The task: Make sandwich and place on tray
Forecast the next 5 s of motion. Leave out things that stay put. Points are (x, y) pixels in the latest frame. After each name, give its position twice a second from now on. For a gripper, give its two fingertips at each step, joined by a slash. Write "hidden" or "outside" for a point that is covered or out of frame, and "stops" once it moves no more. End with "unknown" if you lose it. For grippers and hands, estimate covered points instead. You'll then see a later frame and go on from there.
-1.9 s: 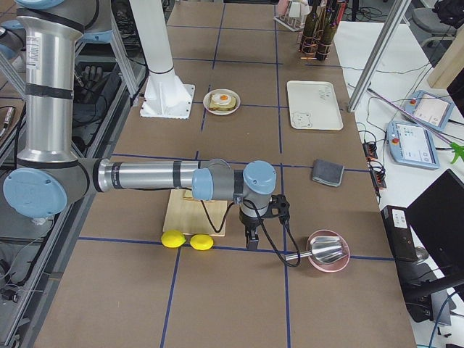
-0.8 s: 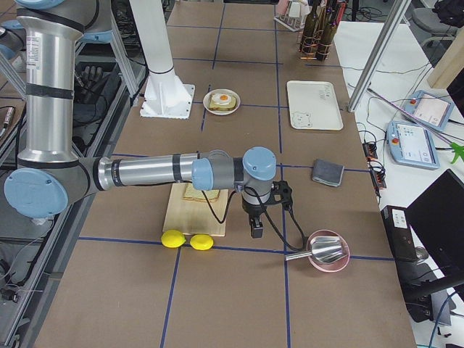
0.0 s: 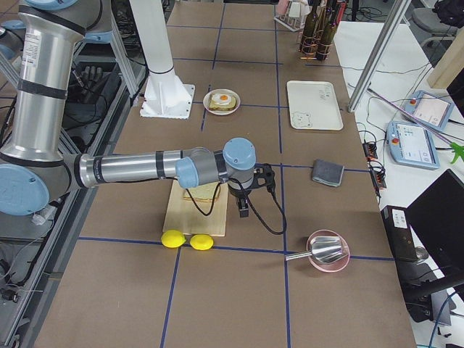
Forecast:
plain bread slice: (202, 192) (202, 192) (202, 192) (202, 192) (202, 192) (202, 192) (202, 192) (202, 191) (205, 180) (215, 151) (222, 127)
robot's right gripper: (238, 190)/(242, 213) (222, 180)/(222, 201) (213, 184)/(212, 201) (209, 188)/(208, 201) (205, 189)/(205, 200) (204, 192)/(203, 202) (203, 194)/(202, 202) (203, 197)/(203, 198) (204, 187)/(205, 188) (213, 156)/(213, 156) (225, 121)/(225, 122)

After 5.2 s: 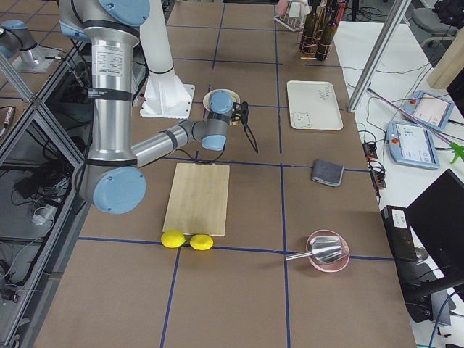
plain bread slice: (225, 117) (225, 109) (224, 101) stops
robot's left gripper: outside outside outside outside outside outside outside (270, 7)/(264, 9) (252, 32)/(248, 34) (234, 61)/(232, 63) (228, 81)/(228, 83)
robot's right gripper: (226, 108)/(226, 109) (224, 98)/(224, 98) (224, 97)/(224, 98) (224, 99)/(224, 104) (227, 96)/(227, 111) (245, 107)/(246, 123) (264, 143)/(271, 158) (266, 179)/(274, 198) (247, 213)/(254, 237) (240, 218)/(245, 243) (240, 218)/(245, 243)

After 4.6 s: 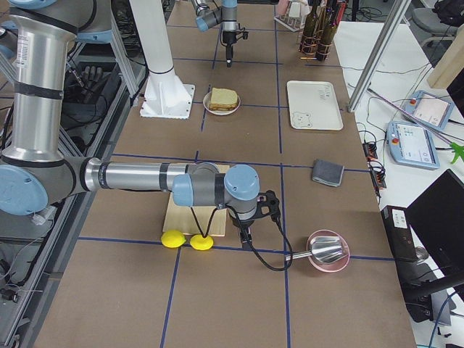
plain bread slice: (224, 97) (224, 97) (224, 97) (224, 97) (225, 96) (234, 91) (258, 89) (282, 88) (294, 91) (303, 95) (313, 99)
round white plate: (221, 102) (221, 102) (221, 102) (221, 102) (222, 102) (231, 96) (255, 95) (279, 94) (291, 96) (300, 100) (310, 103)
bread slice with fried egg: (222, 102) (222, 102) (222, 102) (222, 102) (223, 102) (231, 96) (255, 95) (279, 93) (291, 96) (301, 99) (310, 103)
robot's left gripper: (232, 64)/(231, 66) (228, 82)/(228, 84) (227, 88)/(227, 89) (224, 90)/(223, 91) (223, 90)/(223, 90) (233, 84)/(233, 84) (258, 79)/(258, 79) (288, 81)/(288, 81) (305, 84)/(305, 84) (310, 87)/(310, 87) (310, 81)/(311, 87)

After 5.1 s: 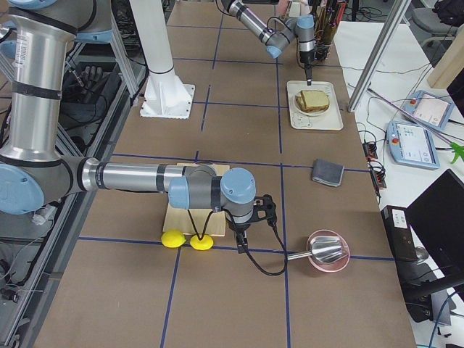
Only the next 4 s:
robot's left gripper: (310, 78)/(311, 84) (294, 59)/(293, 64) (280, 25)/(276, 31) outside/(265, 6) outside outside stops

